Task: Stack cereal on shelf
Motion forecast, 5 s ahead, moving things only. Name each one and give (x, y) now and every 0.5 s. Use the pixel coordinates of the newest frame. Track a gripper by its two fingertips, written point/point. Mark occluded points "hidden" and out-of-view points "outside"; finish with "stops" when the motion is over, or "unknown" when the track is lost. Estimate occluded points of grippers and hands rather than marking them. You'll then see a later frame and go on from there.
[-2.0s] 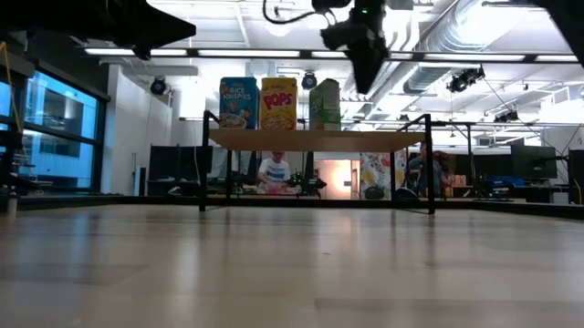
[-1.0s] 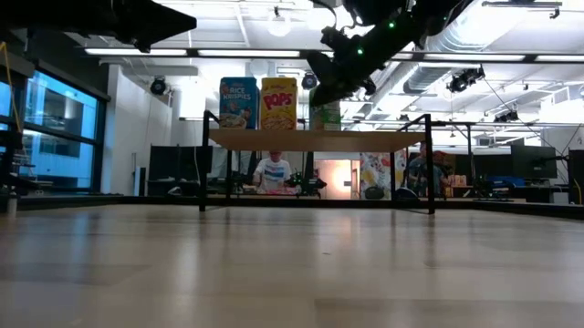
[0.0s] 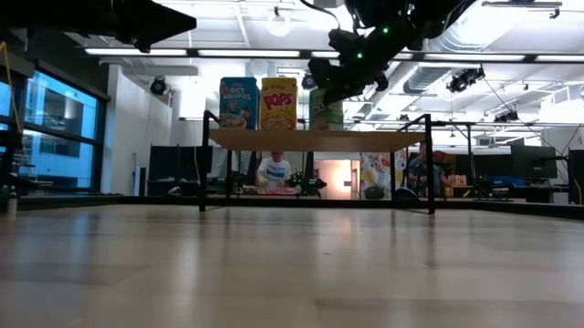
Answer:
robot's left gripper: (197, 23)/(197, 23) (197, 23)/(197, 23) (197, 23)/(197, 23) (197, 25)/(197, 25) (197, 22)/(197, 22) (198, 18)/(198, 17) (212, 35)/(208, 18) (204, 36)/(207, 5) (82, 14)/outside outside outside
robot's right gripper: (324, 102)/(324, 102) (335, 104)/(335, 104) (342, 106)/(342, 106) (349, 106)/(349, 106) (342, 39)/(342, 39) (348, 13)/(348, 13) (347, 16)/(347, 16) (347, 16)/(347, 16) (347, 23)/(347, 23) (346, 37)/(346, 37) (346, 46)/(346, 46)

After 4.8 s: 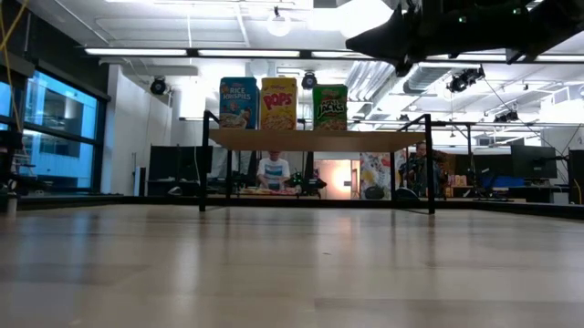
green Apple Jacks cereal box: hidden hidden hidden hidden hidden hidden (58, 31) (130, 31) (164, 21) (198, 11) (217, 11)
robot's left gripper: outside outside outside outside outside outside outside (119, 3)/outside outside outside outside
robot's right gripper: (346, 44)/(346, 44) (347, 47)/(347, 47) (347, 49)/(347, 49) (347, 52)/(347, 52) (347, 52)/(347, 52) (347, 52)/(347, 52) outside outside (215, 12)/(219, 42) outside/(205, 24) outside/(206, 21)

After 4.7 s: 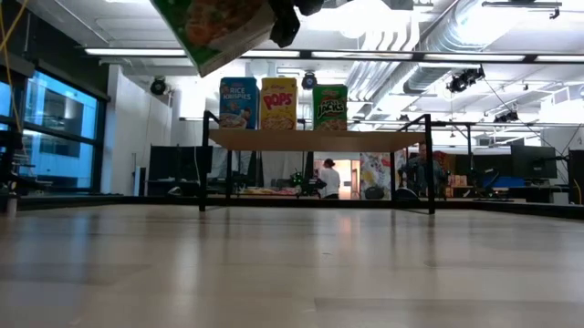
green Apple Jacks cereal box: (212, 7) (220, 14) (228, 20) (289, 32) (350, 45) (343, 65) (336, 85) (332, 97) (334, 100) (343, 100) (346, 100)
robot's left gripper: outside outside outside outside (141, 42)/(142, 35) (223, 58)/(215, 44) (236, 46)/(230, 35) (237, 48)/(231, 39) stops
robot's right gripper: outside/(205, 24) (205, 3)/(206, 18) (230, 38)/(229, 49) (320, 101)/(317, 103) (350, 63)/(347, 71) (328, 55)/(333, 61) (323, 95)/(331, 97) (325, 108)/(334, 110) (325, 119)/(337, 122) (335, 118)/(347, 120) (339, 116)/(356, 118)

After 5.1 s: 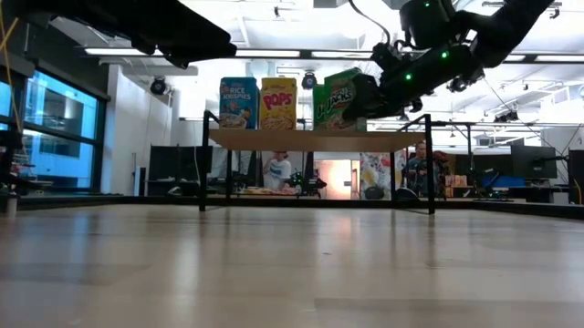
green Apple Jacks cereal box: (346, 100) (347, 100) (347, 100) (344, 101) (337, 102) (333, 103) stops
robot's left gripper: (236, 51)/(230, 42) (236, 54)/(230, 46) (236, 54)/(230, 46) (236, 54)/(231, 45) (239, 60)/(235, 53) (239, 60)/(235, 53) (239, 61)/(235, 54) (240, 60)/(236, 53) (242, 65)/(240, 58) (232, 52)/(231, 50) (210, 69)/(210, 68)
robot's right gripper: (344, 116)/(361, 117) (368, 108)/(384, 111) (369, 99)/(370, 99) (363, 98)/(364, 98) (354, 103)/(354, 103) (355, 99)/(355, 99) (357, 118)/(357, 118) (353, 109)/(353, 109) (351, 101)/(351, 101) (365, 106)/(365, 106) (365, 105)/(365, 105)

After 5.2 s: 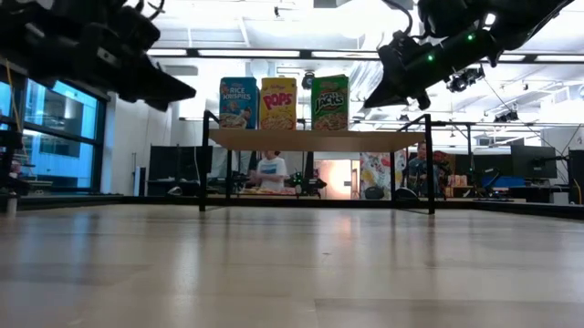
robot's left gripper: (197, 94)/(197, 93) (166, 84)/(166, 84) (144, 100)/(144, 100) (136, 92)/(136, 92) stops
robot's right gripper: (364, 105)/(364, 105) (365, 110)/(365, 110) (370, 115)/(370, 115) (395, 92)/(395, 92) (407, 48)/(407, 48) (426, 47)/(426, 47) (453, 51)/(453, 51) (466, 77)/(466, 77) (464, 91)/(464, 91) stops

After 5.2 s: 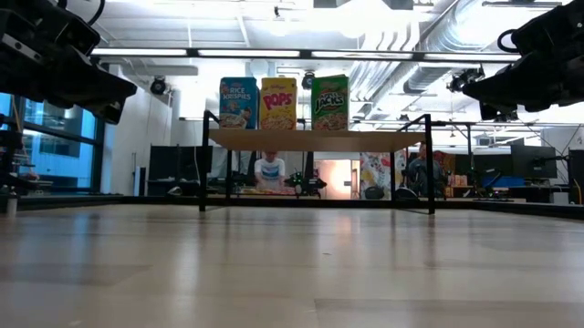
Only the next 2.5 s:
robot's left gripper: (135, 91)/(135, 91) (135, 52)/(135, 52) stops

